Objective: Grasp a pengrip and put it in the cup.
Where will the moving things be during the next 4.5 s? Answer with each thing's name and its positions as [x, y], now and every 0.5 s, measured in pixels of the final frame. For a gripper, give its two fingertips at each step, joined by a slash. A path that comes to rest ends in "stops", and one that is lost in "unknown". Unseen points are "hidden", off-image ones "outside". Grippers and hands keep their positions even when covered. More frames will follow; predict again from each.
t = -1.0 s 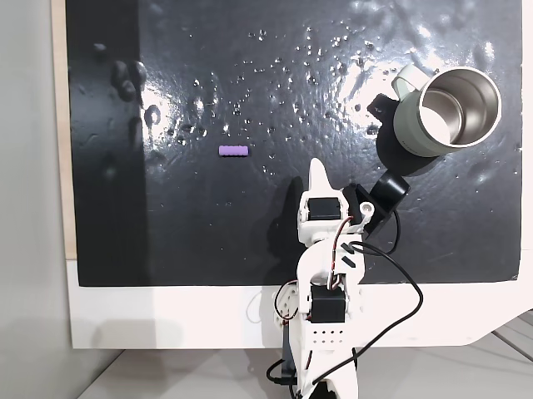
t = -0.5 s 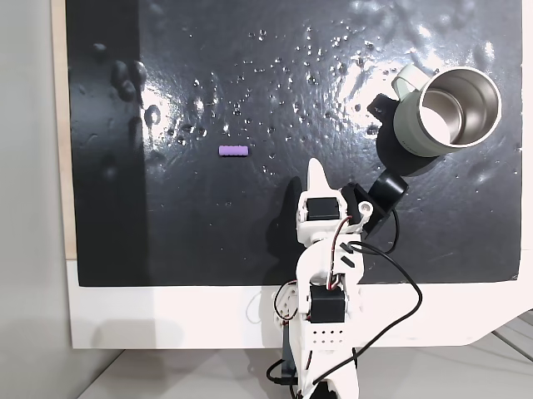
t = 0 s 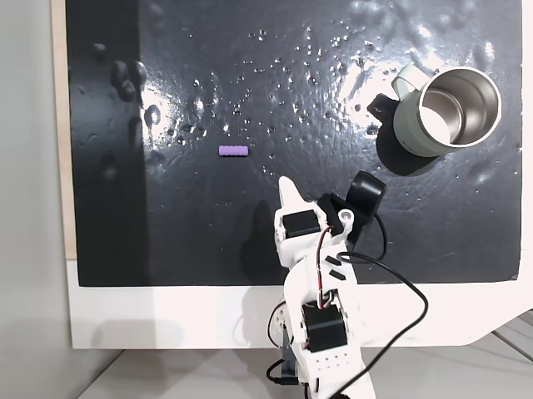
purple pen grip: [233, 150] [233, 150] hidden hidden hidden hidden hidden hidden [398, 106] [478, 88]
gripper: [291, 179]/[291, 179] [260, 178]/[260, 178] [242, 150]/[249, 106] [233, 158]/[240, 119] [237, 161]/[243, 128] [235, 164]/[237, 150] [230, 157]/[230, 156] [247, 144]/[247, 142] [361, 116]/[362, 115] [490, 80]/[492, 79]

